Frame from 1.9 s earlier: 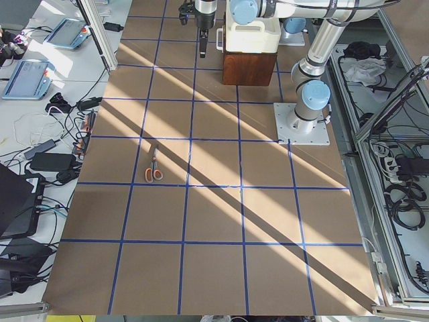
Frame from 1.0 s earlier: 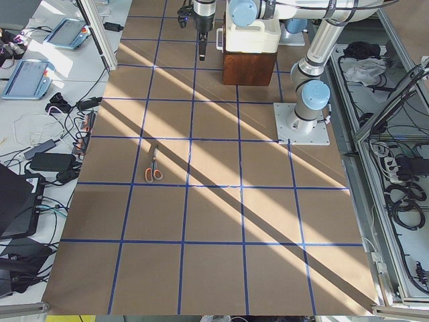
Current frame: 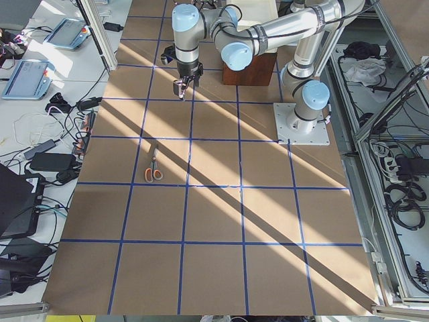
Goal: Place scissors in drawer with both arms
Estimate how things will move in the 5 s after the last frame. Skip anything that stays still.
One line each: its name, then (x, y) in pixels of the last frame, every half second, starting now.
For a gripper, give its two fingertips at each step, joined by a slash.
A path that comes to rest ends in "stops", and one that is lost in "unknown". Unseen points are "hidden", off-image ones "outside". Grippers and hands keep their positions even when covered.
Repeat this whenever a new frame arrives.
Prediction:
orange-handled scissors: (153, 168) (153, 168) (153, 168) (153, 168) (153, 168) (153, 168) (153, 168) (153, 168) (153, 168) (152, 164) (151, 158)
wooden drawer with white handle: hidden hidden (239, 44) (239, 44) (239, 44) (238, 44) (237, 44) (230, 44) (223, 44) (217, 44) (211, 44)
robot's left gripper: (184, 100)/(196, 87) (175, 120)/(192, 109) (164, 137)/(184, 132) (155, 150)/(175, 147) (149, 156)/(169, 157) (146, 160)/(165, 161) (145, 163)/(164, 164) (147, 164)/(163, 165) (152, 165)/(159, 166) (151, 164)/(158, 165) (149, 153)/(157, 154)
robot's right gripper: (216, 24)/(201, 23) (215, 29)/(199, 31) (216, 32)/(202, 38) (219, 34)/(205, 41) (221, 38)/(208, 44) (220, 41)/(208, 46) (217, 43)/(207, 47) (211, 43)/(202, 46) (203, 42)/(194, 45) (197, 41)/(188, 44) (191, 41)/(182, 44)

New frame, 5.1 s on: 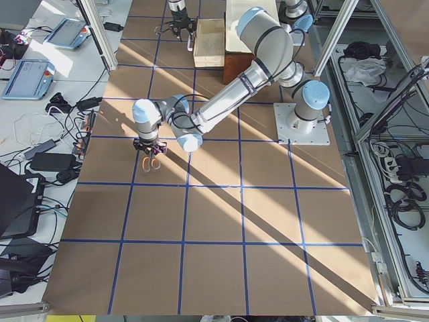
orange-handled scissors: (151, 157) (156, 131) (161, 106) (172, 85) (184, 64) (195, 45) (199, 46) (204, 46) (204, 47) stops
robot's left gripper: (149, 150)/(157, 151) (153, 124)/(160, 125) (160, 101)/(168, 101) (167, 76)/(175, 76) (181, 54)/(188, 55) (194, 47)/(200, 48) (200, 43)/(206, 44) (203, 47)/(210, 48) (203, 47)/(209, 48) (201, 44)/(211, 46) (196, 31)/(211, 31)
robot's right gripper: (190, 42)/(181, 44) (185, 41)/(175, 43) (184, 32)/(172, 33) (192, 5)/(178, 4) outside outside outside stops

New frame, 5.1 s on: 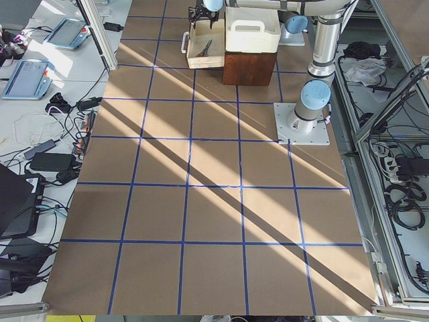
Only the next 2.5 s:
robot's left gripper: (195, 29)/(210, 28) (187, 30)/(197, 21) (187, 49)/(189, 35) (189, 61)/(189, 47) (199, 60)/(197, 46) (203, 60)/(201, 46)

